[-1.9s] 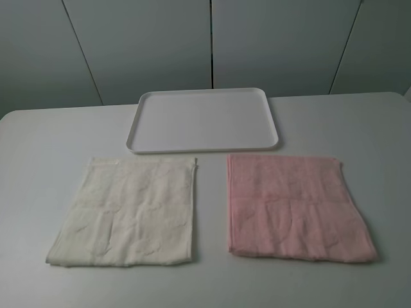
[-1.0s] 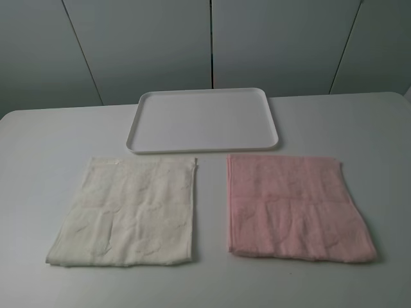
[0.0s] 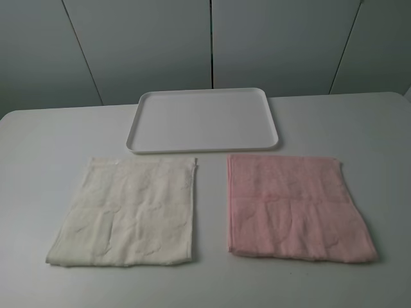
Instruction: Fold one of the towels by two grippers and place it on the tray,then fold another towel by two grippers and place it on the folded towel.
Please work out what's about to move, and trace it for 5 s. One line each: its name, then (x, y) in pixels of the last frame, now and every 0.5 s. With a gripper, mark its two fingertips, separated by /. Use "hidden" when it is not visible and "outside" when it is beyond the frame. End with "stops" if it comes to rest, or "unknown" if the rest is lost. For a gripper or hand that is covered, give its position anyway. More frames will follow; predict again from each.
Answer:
left gripper: outside outside outside (64, 131)/(66, 116) (131, 169)/(131, 138) (191, 217)/(195, 168) (235, 259)/(241, 209) (242, 282)/(245, 228) (241, 290)/(244, 236) stops
right gripper: outside outside outside (402, 108)/(404, 120) (377, 115)/(383, 125) (360, 128)/(369, 137) (367, 144)/(378, 154) (369, 148)/(380, 157) (374, 164)/(385, 173) (386, 184)/(393, 227) (375, 210)/(388, 272)

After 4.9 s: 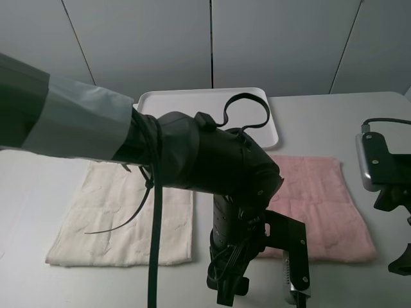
right gripper: (376, 207)/(389, 268) (373, 220)/(386, 284) (372, 229)/(384, 294) (371, 233)/(382, 297) (371, 241)/(382, 304) (372, 242)/(384, 304) (373, 241)/(385, 303) (373, 241)/(386, 304) (370, 240)/(383, 301) (364, 250)/(369, 270) (363, 254)/(364, 259)

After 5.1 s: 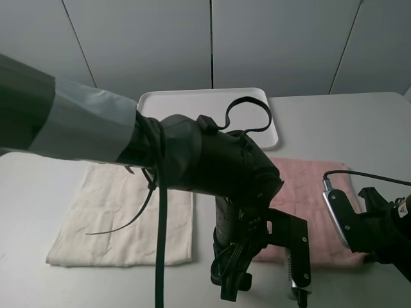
pink towel: (297, 212) (297, 212) (298, 214) (296, 211) (293, 194) (292, 181) (290, 177) (288, 168) (293, 167) stops
left gripper: (245, 286)/(247, 235) (245, 286)/(247, 236) (245, 262)/(245, 253) (248, 248)/(248, 243) (248, 214)/(248, 209) (249, 185)/(249, 181) (250, 167)/(250, 164) (237, 155)/(237, 151) (240, 154)/(240, 150) (226, 149)/(240, 153) (212, 144)/(240, 155)
right gripper: (363, 254)/(364, 259) (363, 254)/(364, 259) (362, 254)/(364, 259) (351, 240)/(353, 246) (349, 215)/(350, 220) (346, 188)/(347, 193) (339, 169)/(341, 173) (314, 157)/(318, 165) (330, 148)/(333, 156) (331, 149)/(351, 153) (331, 150)/(370, 150)

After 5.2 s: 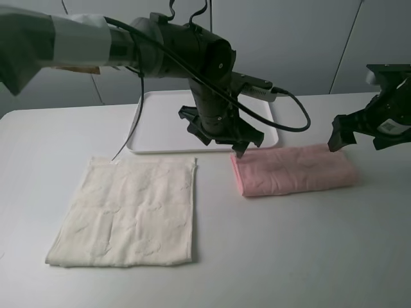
left gripper: (206, 142)/(240, 157) (205, 153)/(240, 165) (204, 163)/(240, 173) (202, 173)/(241, 181) (202, 173)/(240, 181) (201, 173)/(240, 181) (201, 173)/(240, 180) (200, 173)/(237, 181) (199, 174)/(236, 185) (202, 172)/(239, 181) (205, 170)/(242, 176)
right gripper: (331, 150)/(377, 148) (330, 154)/(375, 152) (328, 158)/(372, 156) (327, 162)/(370, 160) (327, 164)/(368, 162) (326, 167)/(367, 164) (326, 170)/(366, 165) (330, 170)/(356, 166) stops

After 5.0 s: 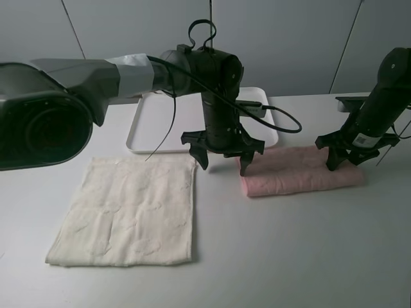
pink towel: (299, 171) (299, 172) (299, 172) (298, 172) (297, 173) (297, 173) (297, 173) (296, 173) (295, 169) (288, 165) (277, 166)
left gripper: (205, 169)/(242, 176) (204, 171)/(241, 177) (204, 172)/(240, 179) (203, 169)/(239, 177) (204, 160)/(240, 169) (206, 158)/(242, 168) (209, 168)/(244, 177) stops
right gripper: (332, 170)/(354, 165) (331, 171)/(353, 165) (330, 171)/(353, 166) (330, 172)/(353, 166) (330, 172)/(353, 167) (330, 172)/(352, 167) (329, 172)/(352, 167) (330, 172)/(343, 167) (328, 162)/(337, 157) (314, 149)/(321, 146) (292, 150)/(297, 148)

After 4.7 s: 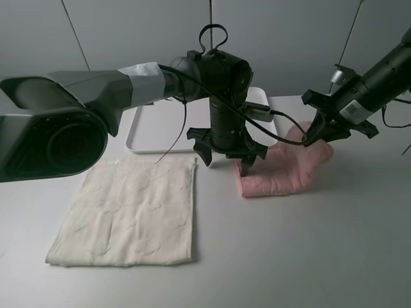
pink towel: (284, 164) (272, 168) (268, 169) (264, 169) (262, 169) (261, 168) (260, 168) (260, 167) (259, 167) (258, 167) (256, 166)
left gripper: (208, 166)/(243, 176) (207, 166)/(241, 176) (206, 165)/(240, 175) (205, 161)/(239, 170) (205, 147)/(239, 154) (204, 135)/(237, 140) (202, 122)/(235, 125) (203, 116)/(236, 118) (205, 116)/(237, 118) (206, 114)/(238, 117) (207, 112)/(239, 116)
right gripper: (305, 145)/(310, 142) (282, 153)/(287, 152) (275, 154)/(279, 153) (270, 154)/(274, 154) (270, 150)/(275, 153) (272, 143)/(281, 151) (273, 136)/(287, 148) (275, 145)/(292, 158) (275, 161)/(292, 172) (271, 162)/(283, 169) (267, 164)/(275, 166)

